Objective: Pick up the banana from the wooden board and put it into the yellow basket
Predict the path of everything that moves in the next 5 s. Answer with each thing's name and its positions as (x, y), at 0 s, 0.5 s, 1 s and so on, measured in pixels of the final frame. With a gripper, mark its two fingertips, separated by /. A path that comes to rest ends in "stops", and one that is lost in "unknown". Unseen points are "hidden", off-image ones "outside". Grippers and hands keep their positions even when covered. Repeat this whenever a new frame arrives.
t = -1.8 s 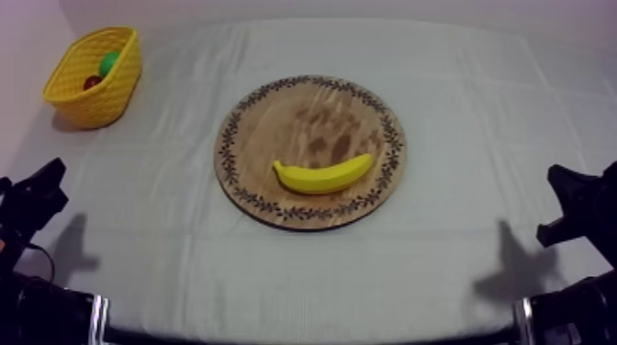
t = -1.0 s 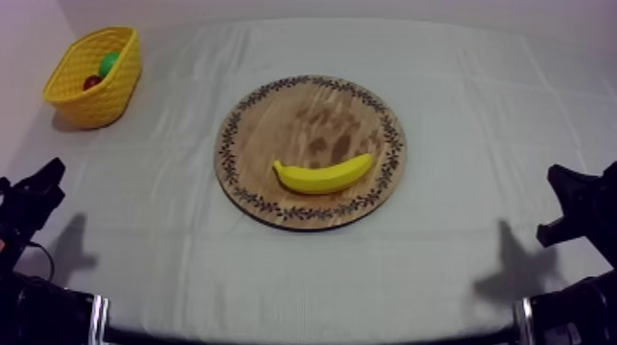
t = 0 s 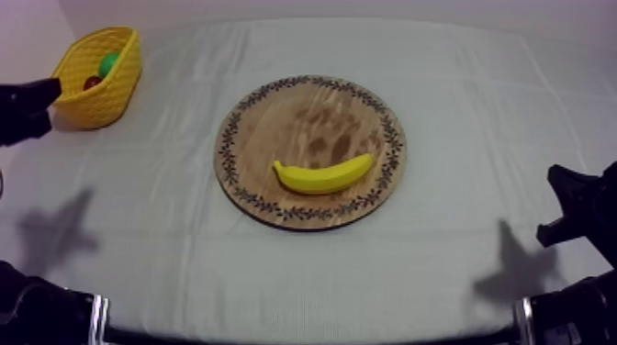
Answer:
robot's left gripper: (55, 93)/(56, 93) (97, 36)/(97, 36) (185, 39)/(185, 39) (242, 76)/(242, 76) (268, 114)/(268, 114) (269, 116)/(276, 140) (263, 107)/(280, 161) (284, 134)/(298, 186) (302, 150)/(314, 198) (308, 155)/(320, 196) (311, 167)/(318, 191)

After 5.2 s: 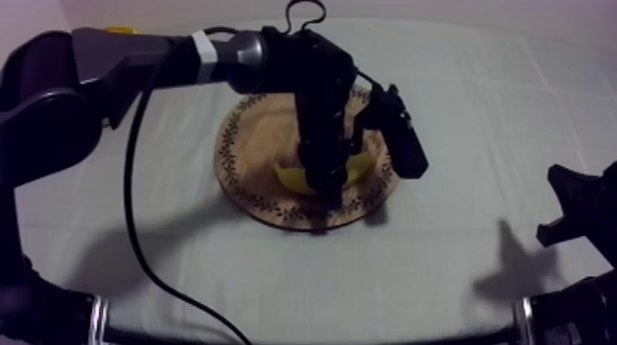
yellow banana: (324, 177) (308, 128) (243, 44) (148, 19) (81, 24) (72, 45) (76, 58) (80, 72) (82, 77) stops
robot's left gripper: (314, 171)/(319, 189) (298, 126)/(306, 143) (233, 49)/(245, 64) (143, 14)/(157, 24) (73, 19)/(86, 24) (69, 43)/(81, 47) (56, 35)/(81, 41) (44, 7)/(72, 13) outside (18, 45)/(19, 45) (34, 121)/(35, 121)

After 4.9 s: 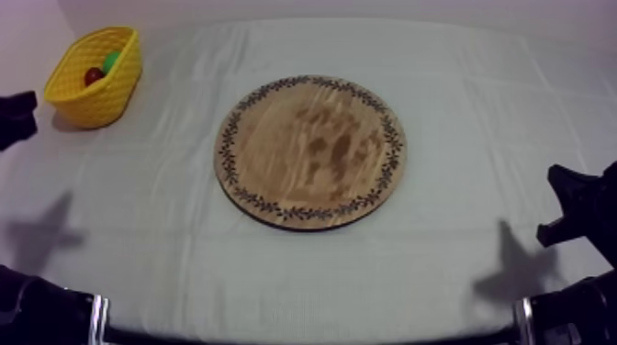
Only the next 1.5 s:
robot's left gripper: (29, 107)/(30, 107) (57, 168)/(57, 168) (64, 183)/(64, 183) (58, 176)/(58, 176)

